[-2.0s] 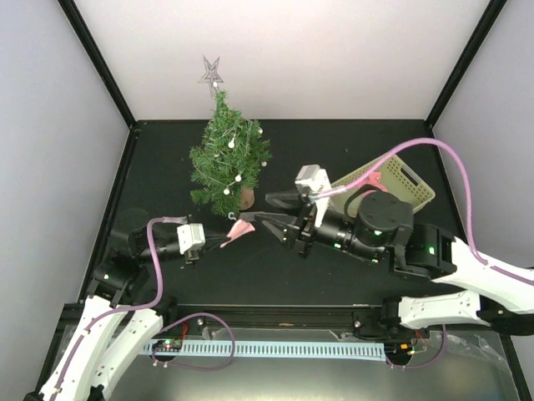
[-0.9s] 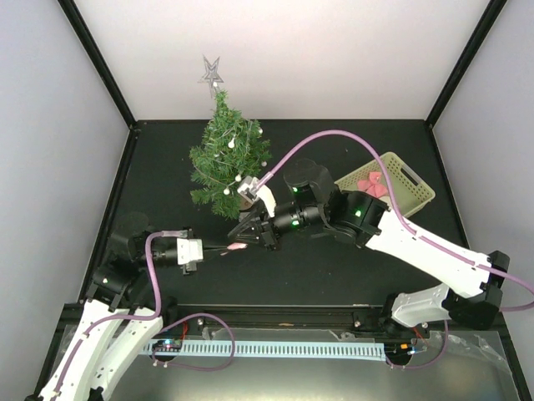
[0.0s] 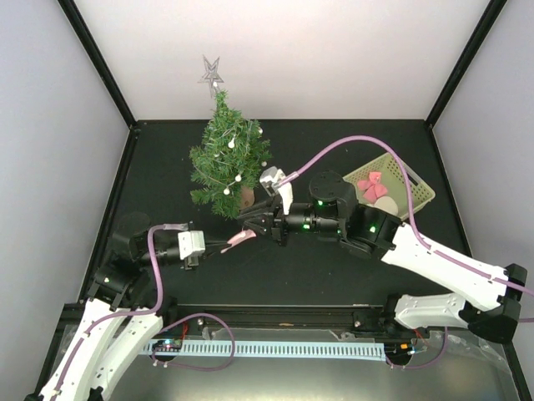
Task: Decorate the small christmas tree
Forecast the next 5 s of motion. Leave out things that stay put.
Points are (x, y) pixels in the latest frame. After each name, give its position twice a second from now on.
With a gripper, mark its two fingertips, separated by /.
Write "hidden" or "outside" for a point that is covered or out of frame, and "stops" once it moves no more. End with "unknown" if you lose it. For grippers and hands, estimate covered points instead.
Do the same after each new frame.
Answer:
pink heart ornament: (240, 238) (226, 226) (206, 203) (200, 197) (202, 195) (204, 192) (204, 192) (201, 197) (198, 189) (198, 184) (198, 184)
robot's left gripper: (230, 242)/(230, 242) (222, 230)/(222, 230) (196, 210)/(196, 210) (192, 205)/(192, 205) (194, 196)/(194, 196) (195, 194)/(195, 194) (195, 198)/(195, 198) (192, 204)/(192, 204) (190, 196)/(190, 196) (190, 190)/(190, 190) (189, 189)/(189, 189)
robot's right gripper: (239, 219)/(242, 213) (289, 198)/(305, 181) (294, 208)/(315, 184) (320, 208)/(341, 181) (326, 207)/(349, 180) (332, 208)/(355, 182) (332, 209)/(355, 183) (335, 208)/(359, 183) (333, 211)/(357, 185) (337, 210)/(362, 185) (338, 211)/(363, 185)

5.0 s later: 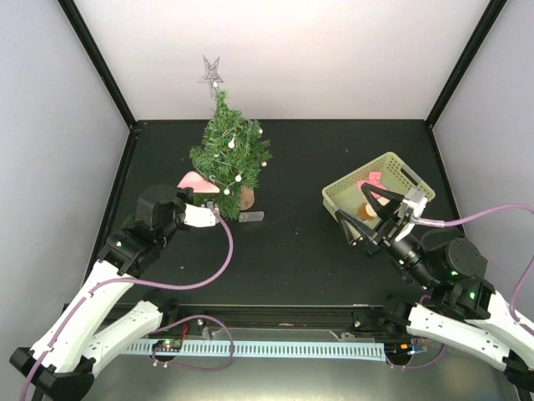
pink heart ornament: (198, 184) (199, 187) (200, 187) (201, 184) (199, 185) (196, 191) (197, 197) (202, 204) (208, 210) stops
robot's left gripper: (190, 190)/(190, 190) (193, 193)/(193, 193) (194, 193)/(194, 193) (195, 188)/(195, 188) (195, 181)/(195, 181) (189, 192)/(189, 192) (191, 203)/(191, 203) (197, 215)/(197, 215) (197, 212)/(197, 225) (199, 197)/(212, 215) (191, 192)/(222, 213)
robot's right gripper: (337, 211)/(362, 185) (338, 211)/(363, 185) (339, 212)/(364, 187) (340, 212)/(365, 187) (339, 212)/(364, 187) (339, 212)/(364, 187) (339, 213)/(364, 187) (338, 213)/(363, 187) (335, 213)/(361, 187) (320, 213)/(348, 193) (315, 185)/(351, 176)

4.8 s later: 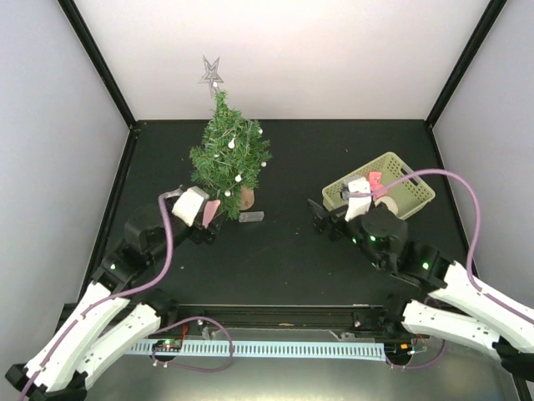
snowman ornament with brown hat: (380, 208) (380, 208) (380, 208) (380, 207) (380, 203) (380, 199) (380, 199) (380, 200) (381, 199) (389, 192) (366, 169)
robot's left gripper: (197, 189)/(227, 211) (189, 200)/(219, 221) (189, 204)/(219, 227) (189, 205)/(219, 229) (188, 205)/(218, 229) (201, 205)/(226, 237) (209, 206)/(230, 241) (200, 209)/(226, 238) (198, 209)/(224, 237) (195, 207)/(223, 232) (196, 208)/(220, 235)
robot's right gripper: (309, 201)/(343, 188) (349, 171)/(369, 170) (380, 192)/(390, 193) (380, 198)/(392, 201) (383, 196)/(383, 196) (379, 163)/(379, 163) (368, 174)/(380, 175) (377, 194)/(388, 198) (375, 188)/(386, 192) (388, 182)/(389, 183) (374, 155)/(374, 155)

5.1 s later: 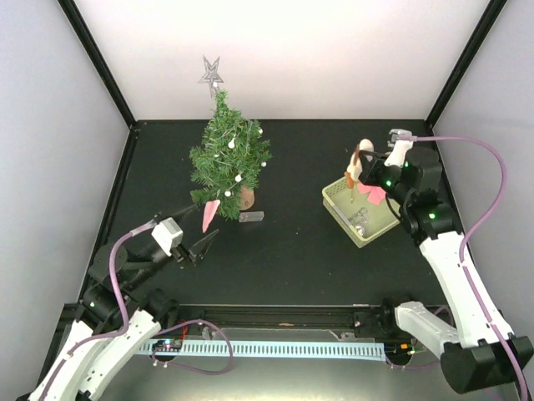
snowman ornament with brown hat: (359, 163) (290, 204) (267, 222) (255, 231) (253, 231) (247, 234) (251, 219) (258, 214) (262, 212) (270, 243) (270, 267)
robot's left gripper: (197, 205)/(218, 230) (232, 220)/(236, 245) (253, 237)/(250, 260) (267, 250)/(261, 266) (261, 249)/(260, 249) (260, 238)/(260, 238) (259, 209)/(259, 209) (260, 201)/(260, 201) (257, 195)/(260, 203) (252, 208)/(261, 235) (258, 222)/(261, 241)
robot's right gripper: (361, 153)/(361, 153) (290, 190)/(290, 190) (259, 221)/(259, 221) (253, 221)/(253, 221) (253, 221)/(253, 221) (272, 221)/(281, 216) (281, 230)/(287, 212) (269, 226)/(274, 210) (272, 213)/(272, 213) (282, 242)/(282, 242) (285, 266)/(285, 266)

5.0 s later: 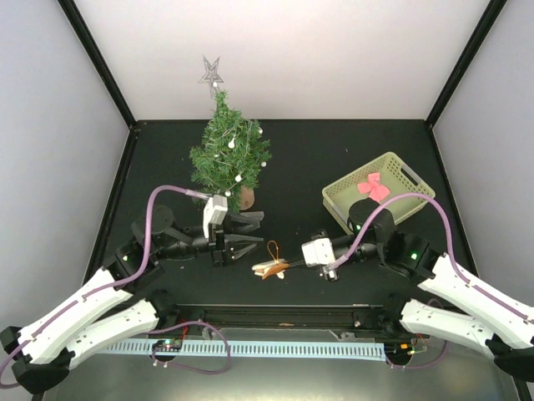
snowman ornament with brown hat: (270, 268) (268, 269) (269, 262) (269, 241) (266, 223) (257, 211) (256, 207) stops
robot's left gripper: (259, 223)/(263, 241) (271, 238)/(271, 238) (270, 234)/(270, 234) (252, 212)/(256, 232) (217, 200)/(241, 231) (210, 201)/(236, 224) (232, 192)/(241, 197) (242, 191)/(250, 195) (245, 187)/(250, 189) (254, 194)/(257, 195) (256, 195)/(257, 195)
robot's right gripper: (285, 267)/(285, 267) (282, 267)/(282, 267) (281, 264)/(281, 264) (281, 242)/(281, 242) (270, 216)/(270, 216) (259, 207)/(259, 207) (264, 204)/(264, 204) stops

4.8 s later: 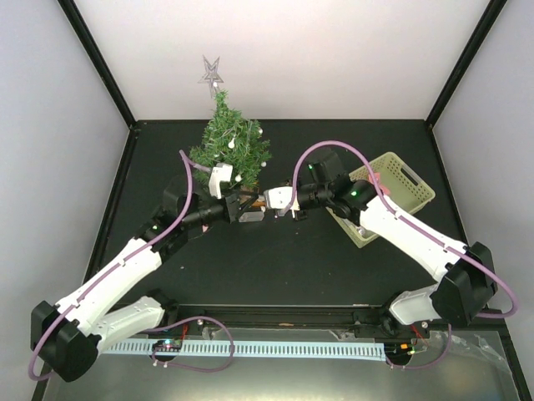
robot's right gripper: (265, 204)/(265, 204) (267, 214)/(268, 199) (263, 193)/(265, 186) (259, 197)/(260, 193) (255, 191)/(255, 191) (255, 189)/(257, 183) (263, 185)/(269, 174) (265, 185)/(272, 175) (263, 194)/(268, 184) (261, 196)/(264, 188) (257, 188)/(260, 182)

